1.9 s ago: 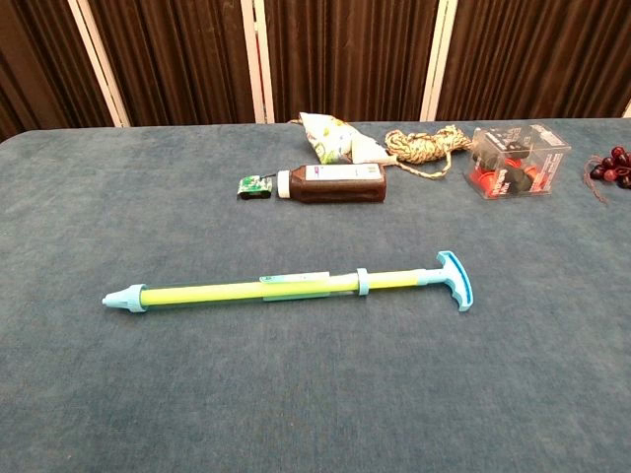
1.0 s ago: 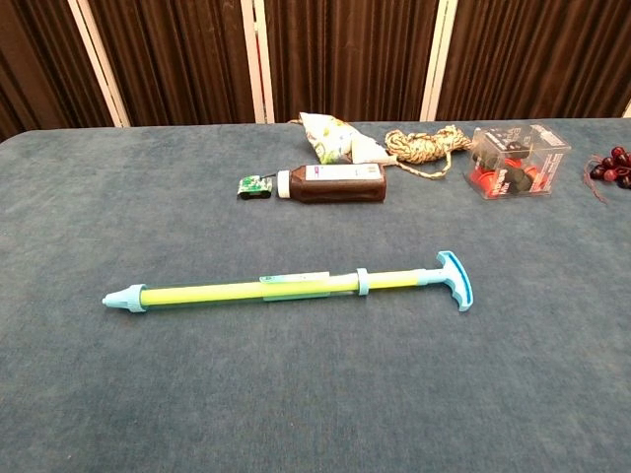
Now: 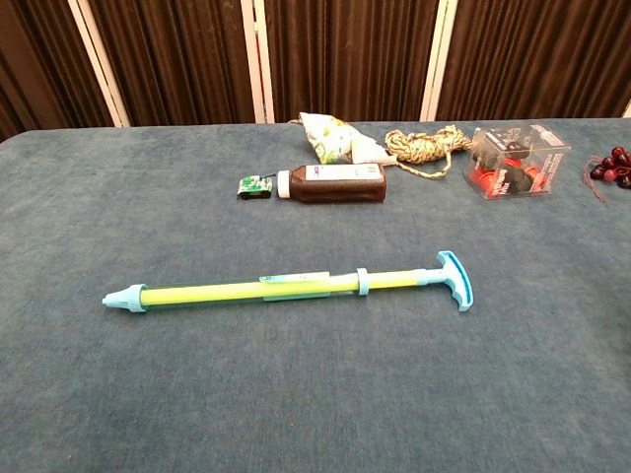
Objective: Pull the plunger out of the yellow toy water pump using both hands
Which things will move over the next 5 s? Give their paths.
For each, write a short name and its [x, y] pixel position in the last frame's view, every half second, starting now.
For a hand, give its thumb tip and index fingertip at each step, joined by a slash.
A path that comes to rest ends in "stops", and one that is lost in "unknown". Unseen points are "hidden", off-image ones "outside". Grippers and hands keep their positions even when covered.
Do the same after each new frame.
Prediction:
yellow and blue toy water pump: [288, 287] [288, 287] [288, 287] [288, 287] [288, 287] [293, 288] [307, 263] [322, 240] [332, 231] [332, 233] [341, 227]
left robot hand: outside outside outside outside outside outside outside [0, 225]/[17, 158] [77, 226]/[103, 165] [118, 234]/[139, 180] [161, 240]/[176, 195]
right robot hand: outside [526, 292]/[527, 264] [466, 296]/[468, 266] [420, 296]/[423, 268] [406, 292]/[410, 269] [425, 296]/[429, 276] [432, 285]/[440, 265] [437, 257]/[446, 236] [446, 242]/[456, 222] [446, 245]/[455, 225] [455, 238]/[463, 218]

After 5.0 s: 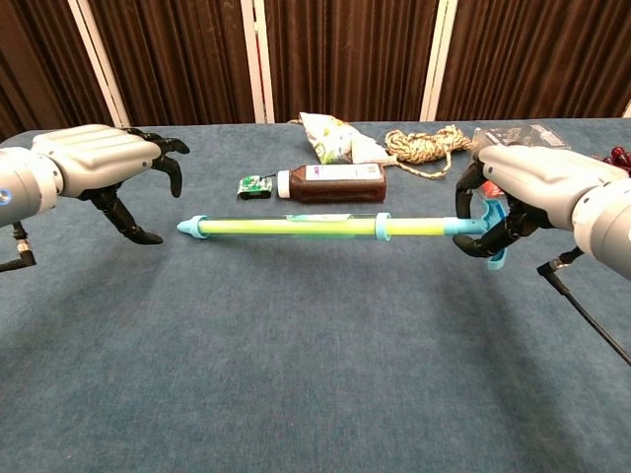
yellow and blue toy water pump: [341, 227] [340, 224] [339, 224] [341, 218] [350, 204] [363, 203] [387, 205] [387, 200] [383, 197] [378, 198] [376, 206]
left robot hand: [161, 240]/[176, 195] [195, 241]/[207, 201] [209, 249]/[216, 216] [210, 243]/[209, 217] [216, 229]/[212, 206] [218, 225]/[213, 200] [192, 237]/[191, 212] [164, 228]/[164, 202] [132, 223]/[134, 197] [110, 227]/[112, 201] [98, 237]/[104, 209]
right robot hand: [455, 238]/[463, 218] [455, 232]/[463, 211] [455, 230]/[463, 209] [461, 220]/[469, 199] [482, 206]/[489, 183] [511, 206]/[524, 184] [566, 202]/[579, 179] [594, 198]/[608, 176] outside outside outside

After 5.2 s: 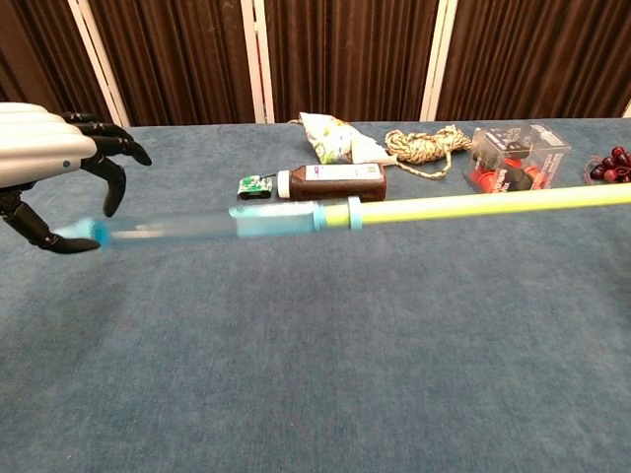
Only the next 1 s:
yellow and blue toy water pump: [378, 212] [385, 302] [385, 303]
left robot hand: [99, 244]/[107, 215] [74, 276]/[145, 169] outside

